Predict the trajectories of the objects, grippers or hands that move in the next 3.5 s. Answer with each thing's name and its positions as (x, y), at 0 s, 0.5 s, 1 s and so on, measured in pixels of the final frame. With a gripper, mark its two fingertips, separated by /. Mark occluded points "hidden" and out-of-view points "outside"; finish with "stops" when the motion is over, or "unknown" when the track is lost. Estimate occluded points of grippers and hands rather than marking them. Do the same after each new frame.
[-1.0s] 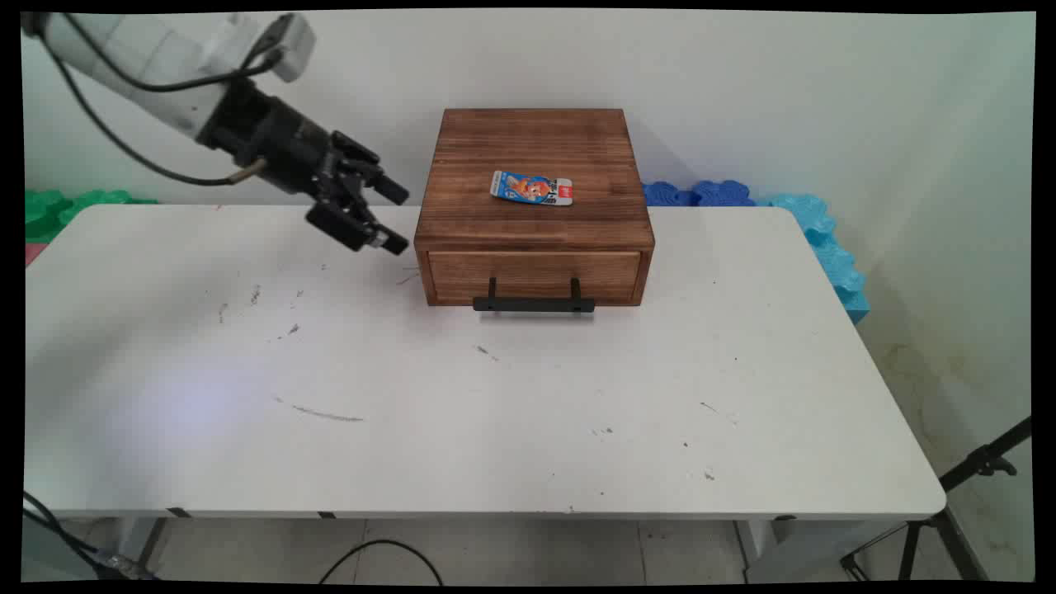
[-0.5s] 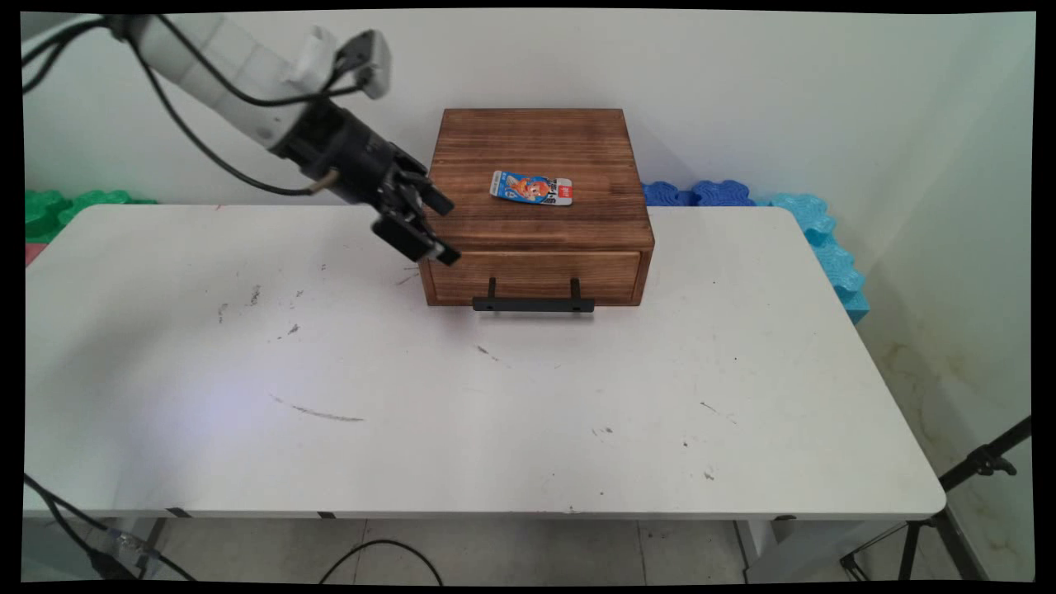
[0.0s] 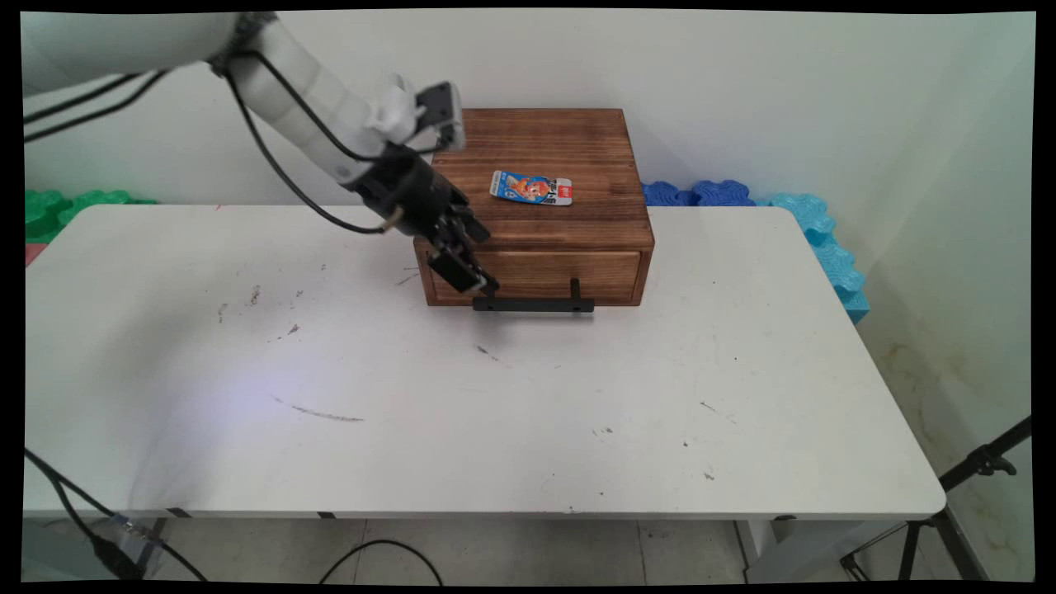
wooden drawer with black handle: (535, 236) (535, 236) (535, 238) (535, 241) (535, 248) (536, 274) (536, 302) (537, 329)
blue rectangular box: hidden hidden hidden hidden hidden hidden (540, 264) (540, 285)
black robot gripper: (488, 236)/(493, 289) (509, 264)/(513, 317) (520, 282)/(526, 337) (531, 300)/(538, 357) (541, 321)/(548, 380) (540, 359)/(548, 424) (538, 399)/(548, 471) (538, 439)/(548, 517)

